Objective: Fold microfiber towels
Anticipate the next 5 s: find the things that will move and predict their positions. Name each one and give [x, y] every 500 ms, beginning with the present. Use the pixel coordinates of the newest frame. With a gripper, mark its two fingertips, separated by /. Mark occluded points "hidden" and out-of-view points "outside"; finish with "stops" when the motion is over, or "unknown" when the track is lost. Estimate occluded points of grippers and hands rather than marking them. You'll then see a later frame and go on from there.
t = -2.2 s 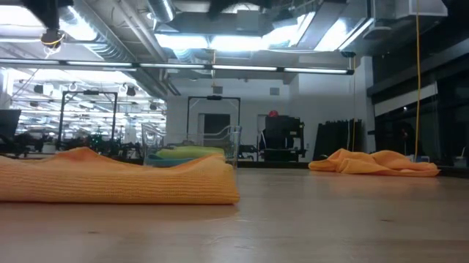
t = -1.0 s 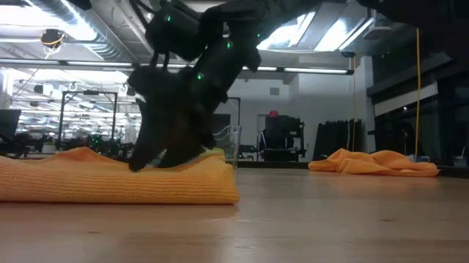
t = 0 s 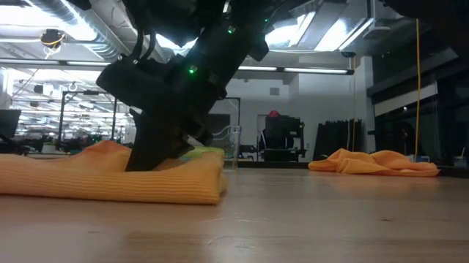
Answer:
folded orange microfiber towel: [117, 177] [156, 151] [177, 120] [201, 91] [201, 121] [195, 137] [194, 137] [194, 143] [194, 149] stops
robot's left gripper: [87, 7]/outside [86, 7]/outside [86, 8]/outside [93, 8]/outside [95, 8]/outside [101, 12]/[100, 1] [108, 17]/[108, 7] [108, 17]/[108, 6] [108, 16]/[109, 5] [111, 17]/[112, 7] [112, 16]/[114, 6]
robot's right gripper: [144, 217]/[146, 216] [160, 146]/[161, 146] [173, 73]/[173, 74] [198, 77]/[199, 77] [195, 104]/[195, 104] [189, 120]/[190, 120] [187, 124]/[188, 124] [190, 125]/[194, 122] [209, 114]/[217, 106] [258, 113]/[266, 108] [286, 121]/[296, 115]

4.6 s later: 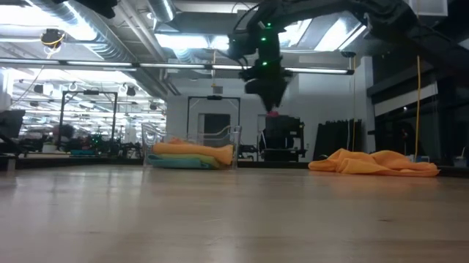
orange microfiber towel with tag: [372, 164] [372, 164] [372, 164] [372, 164] [372, 164] [365, 160] [332, 140] [298, 121] [325, 142] [352, 161] [352, 160]
robot's left gripper: [112, 16]/[114, 6] [112, 16]/[114, 6] [115, 15]/[117, 6] [115, 15]/[117, 6] [115, 15]/[117, 6] [115, 15]/[117, 6] [110, 13]/[111, 2] outside [218, 75]/[216, 67] [205, 110]/[201, 102] [187, 149]/[186, 139]
robot's right gripper: [270, 110]/[278, 105] [290, 125]/[299, 119] [320, 130]/[328, 124] [318, 155]/[328, 151] [315, 166]/[327, 160] [320, 171]/[323, 169] [273, 98]/[274, 99] outside outside outside [450, 74]/[450, 75]

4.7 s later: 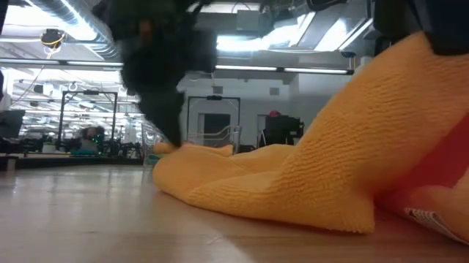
orange microfiber towel with tag: [352, 161] [352, 159] [352, 157] [352, 157] [337, 160] [323, 164] [303, 166] [294, 165] [295, 165] [296, 164] [291, 167]
robot's left gripper: [178, 146]/[177, 139] [196, 147]/[196, 137] [209, 164]/[207, 152] [218, 163]/[219, 158] [198, 178]/[198, 178] [190, 183]/[190, 183] [195, 180]/[195, 180] [172, 187]/[172, 187] stops
robot's right gripper: [453, 74]/[453, 75] [449, 72]/[449, 73] [438, 70]/[438, 71] [437, 69]/[437, 70] [379, 81]/[377, 90] [331, 135]/[334, 137] [306, 136]/[327, 142] [406, 67]/[423, 115] [443, 242]/[461, 259] [410, 183]/[429, 204] [349, 218]/[380, 232]

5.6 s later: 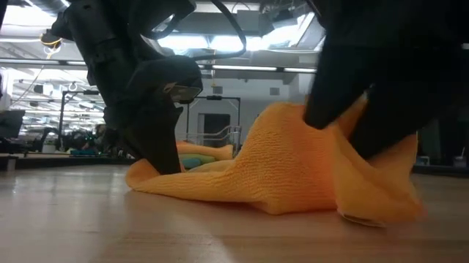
orange microfiber towel with tag: [289, 168] [289, 168] [292, 165] [308, 148] [263, 94] [237, 62] [243, 42] [264, 22] [239, 86] [223, 126] [223, 130]
robot's left gripper: [176, 187]/[176, 187] [177, 187]/[177, 187] [177, 186]/[177, 186] [177, 175]/[177, 175] outside outside outside outside [138, 24]/[138, 24] [157, 57]/[157, 57] [154, 74]/[154, 74]
robot's right gripper: [319, 148]/[355, 174] [343, 232]/[384, 245] [413, 252]/[416, 251] [452, 87]/[452, 87] outside outside outside outside outside [331, 74]/[331, 74] [320, 81]/[320, 81]

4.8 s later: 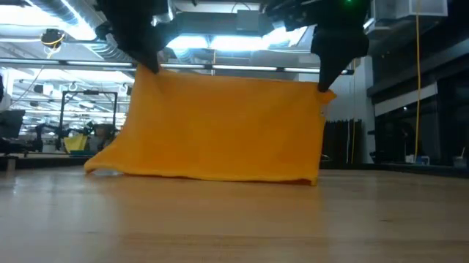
orange microfiber towel with tag: [221, 129] [244, 104] [259, 92] [235, 139] [237, 158] [231, 172] [218, 164] [209, 158] [200, 166] [191, 175] [185, 179]
robot's left gripper: [156, 70]/[156, 70] [144, 73]/[144, 73] outside outside [162, 73]/[162, 73] [168, 113]/[168, 113] [154, 118]/[154, 118] [113, 103]/[113, 103] [60, 121]/[60, 121] [41, 127]/[35, 128] [19, 86]/[5, 89]
robot's right gripper: [322, 92]/[322, 92] [324, 2]/[324, 2] outside outside [353, 87]/[353, 87] [341, 123]/[341, 123] [335, 129]/[335, 129] [314, 121]/[314, 121] [335, 176]/[335, 176] [348, 191]/[345, 190] [412, 203]/[402, 203]

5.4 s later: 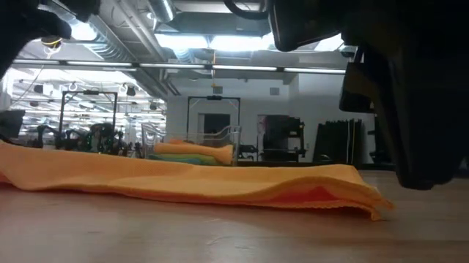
robot's left gripper: outside [5, 17]/outside outside outside outside outside outside outside outside outside outside
robot's right gripper: [433, 200]/[420, 203] [443, 184]/[425, 192] [439, 183]/[424, 192] [439, 184]/[424, 193] [418, 189]/[410, 195] [380, 160]/[372, 186] [329, 107]/[330, 153] [311, 155]/[319, 162] [322, 192]/[327, 186] [308, 194]/[314, 190] [303, 176]/[303, 176]

